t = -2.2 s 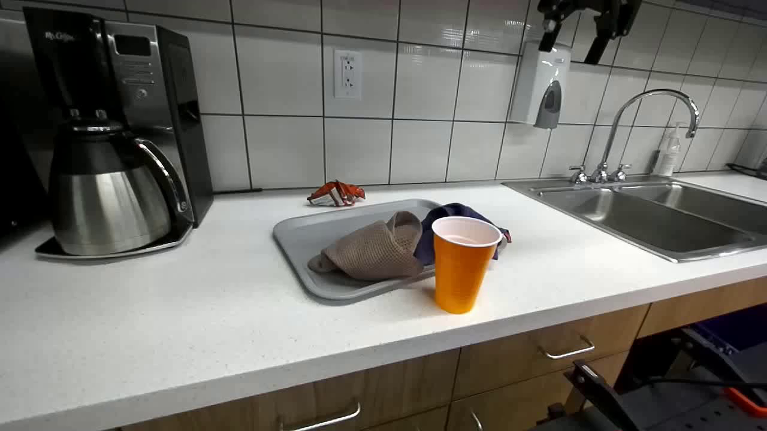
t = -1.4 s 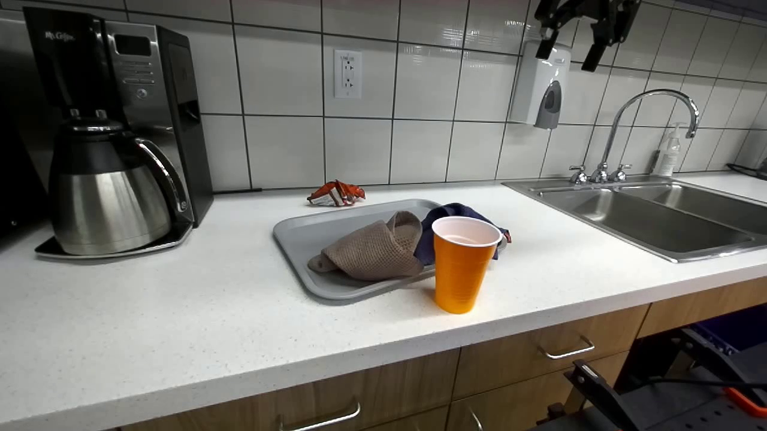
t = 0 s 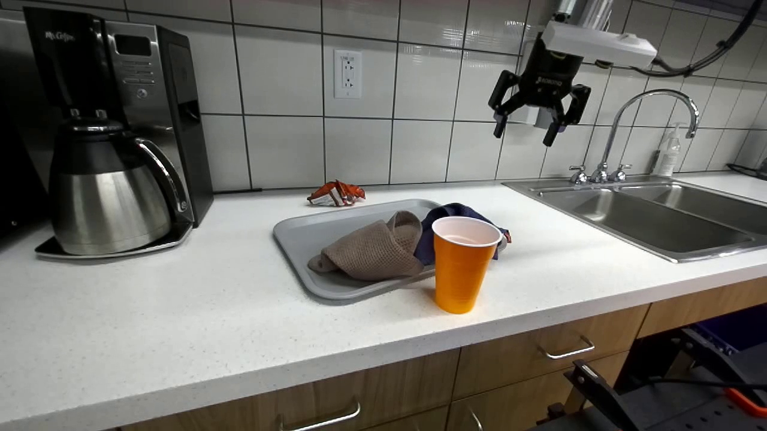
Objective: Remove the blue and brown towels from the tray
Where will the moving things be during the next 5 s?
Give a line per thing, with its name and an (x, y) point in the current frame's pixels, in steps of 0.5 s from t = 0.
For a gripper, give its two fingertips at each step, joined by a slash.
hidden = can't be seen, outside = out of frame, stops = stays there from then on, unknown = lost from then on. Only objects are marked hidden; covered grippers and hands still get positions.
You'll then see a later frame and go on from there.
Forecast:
blue towel: (459, 235) (459, 235) (459, 235) (459, 235) (459, 235) (459, 235) (459, 237) (458, 237) (457, 235) (461, 224) (478, 205)
gripper: (545, 143)/(500, 137) (523, 166)/(477, 159) (501, 184)/(458, 176) (481, 201)/(439, 194) (473, 212)/(432, 205) (470, 220)/(430, 213) (470, 223)/(429, 216) (463, 229)/(436, 225) (455, 227)/(449, 226) (464, 210)/(458, 209) (481, 184)/(475, 183)

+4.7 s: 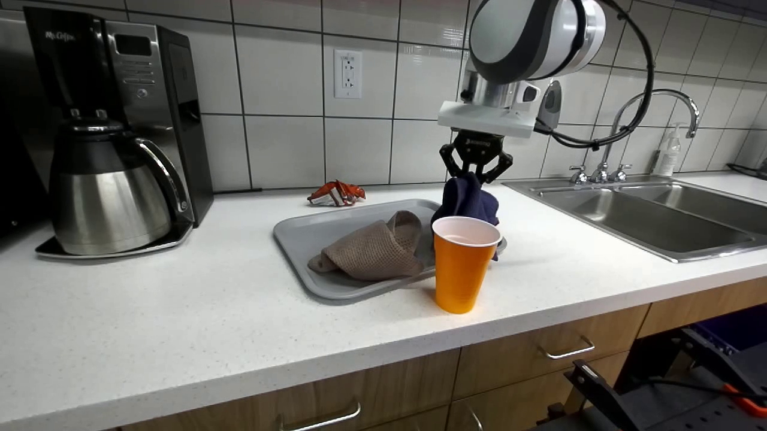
blue towel: (465, 217) (489, 194) (515, 186) (548, 186) (580, 198) (604, 213) (603, 225) (599, 236) (593, 244) stops
gripper: (470, 198)/(464, 197) (496, 173)/(490, 172) (531, 159)/(525, 158) (563, 163)/(557, 162) (595, 174)/(588, 173) (621, 192)/(614, 191) (624, 209)/(617, 208) (618, 220)/(611, 219) (620, 226)/(594, 223) (613, 212)/(565, 206) (588, 197)/(542, 192)

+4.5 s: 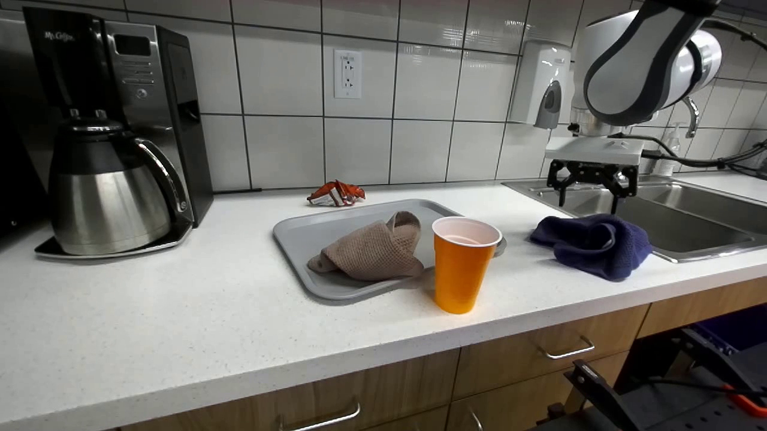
gripper: (612, 211)/(564, 205) (587, 196)/(540, 191) (560, 189)/(515, 184) (530, 181)/(486, 176) (498, 173)/(455, 167) (474, 169)/(430, 163) (453, 171)/(409, 166) (434, 174)/(390, 169) (408, 178)/(363, 174) (401, 193)/(355, 193) (400, 206)/(355, 208)

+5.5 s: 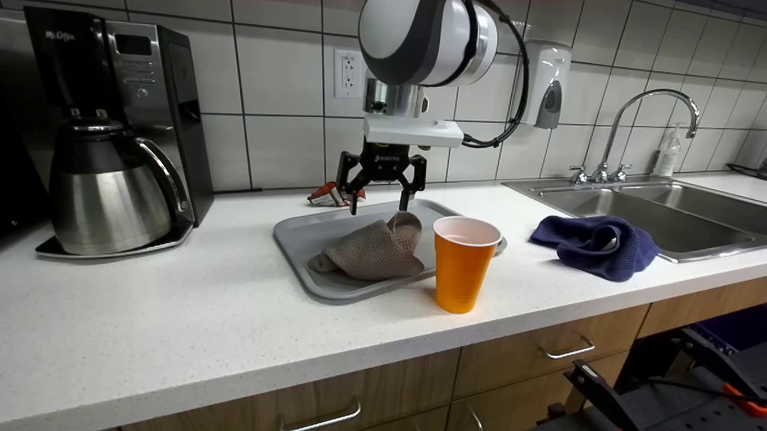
gripper: (400, 211)/(355, 213) (401, 213)/(357, 216) (401, 215)/(357, 219) (403, 222)/(359, 228) (406, 225)/(363, 231) (406, 227)/(363, 234) (402, 231)/(358, 239) (402, 240)/(358, 250) (390, 253)/(369, 259) (382, 257)/(377, 258) (376, 248)/(371, 249)

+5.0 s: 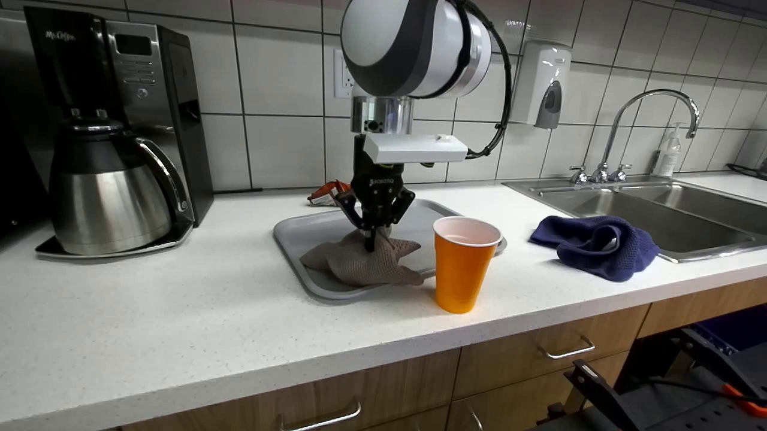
brown towel: (363, 259) (351, 241) (311, 234) (269, 228) (246, 248) (223, 271) (206, 287) stops
gripper: (376, 248)/(371, 249) (360, 225)/(355, 226) (326, 207)/(321, 208) (283, 208)/(277, 209) (245, 226)/(239, 227) (230, 257)/(222, 259) (231, 266)/(216, 270) (246, 247)/(193, 259) (260, 226)/(199, 239) (294, 214)/(239, 225) (345, 202)/(296, 210)

